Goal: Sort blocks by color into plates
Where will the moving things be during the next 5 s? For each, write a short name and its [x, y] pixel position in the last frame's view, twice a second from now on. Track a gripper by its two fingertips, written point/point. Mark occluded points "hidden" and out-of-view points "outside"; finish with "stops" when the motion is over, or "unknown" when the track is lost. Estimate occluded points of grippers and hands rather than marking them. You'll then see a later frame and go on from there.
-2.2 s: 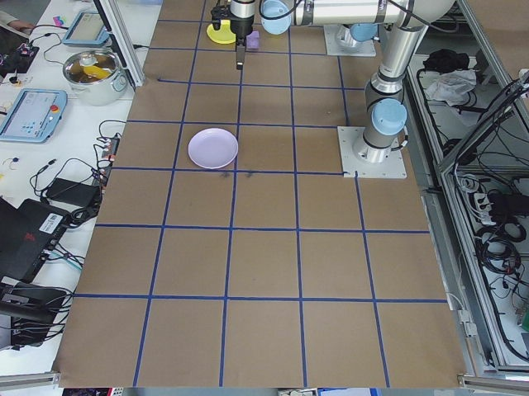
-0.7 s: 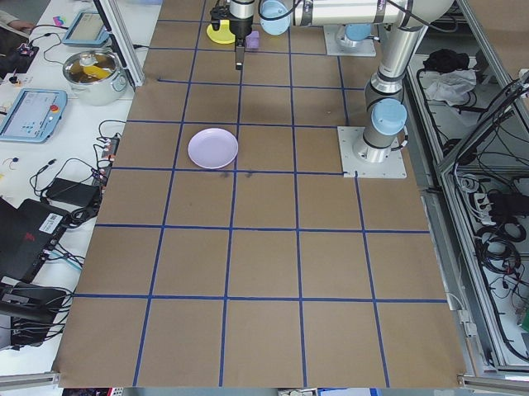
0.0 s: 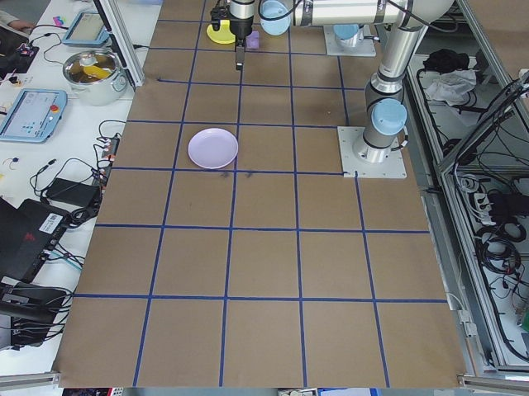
right gripper: outside outside outside outside outside [222, 28]/[222, 22] [222, 29]/[222, 23] [224, 25]/[224, 20] [234, 30]/[234, 24] [244, 36]/[244, 29] [252, 42]/[252, 36]

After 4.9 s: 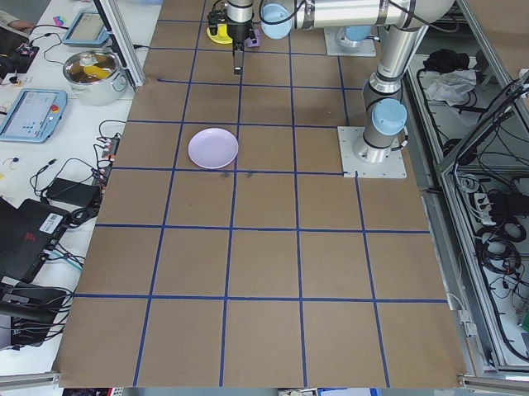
purple block: [253, 38] [251, 49] [252, 71] [252, 89] [251, 97] stops
left gripper: [237, 73]/[238, 68] [238, 73]/[239, 67] [238, 73]/[239, 68] [238, 76]/[239, 70] [239, 79]/[240, 73] [242, 83]/[242, 77] [246, 89]/[246, 83] [248, 93]/[248, 86] [249, 95]/[249, 89] [249, 99]/[250, 92] [249, 103]/[250, 95]
right gripper: [252, 40]/[252, 34] [250, 52]/[250, 45] [251, 74]/[251, 67] outside outside outside outside outside outside outside outside

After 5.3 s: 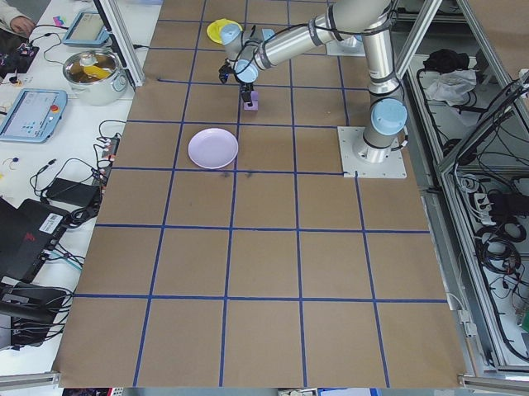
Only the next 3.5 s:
purple block: [250, 101] [239, 109] [227, 117] [217, 126] [211, 136] [205, 146] [203, 150] [203, 150]
left gripper: [249, 105]/[250, 97] [237, 112]/[238, 104] [226, 120]/[227, 112] [217, 126]/[218, 118] [213, 130]/[213, 122] [209, 134]/[208, 126] [219, 114]/[219, 107] [239, 78]/[240, 70]

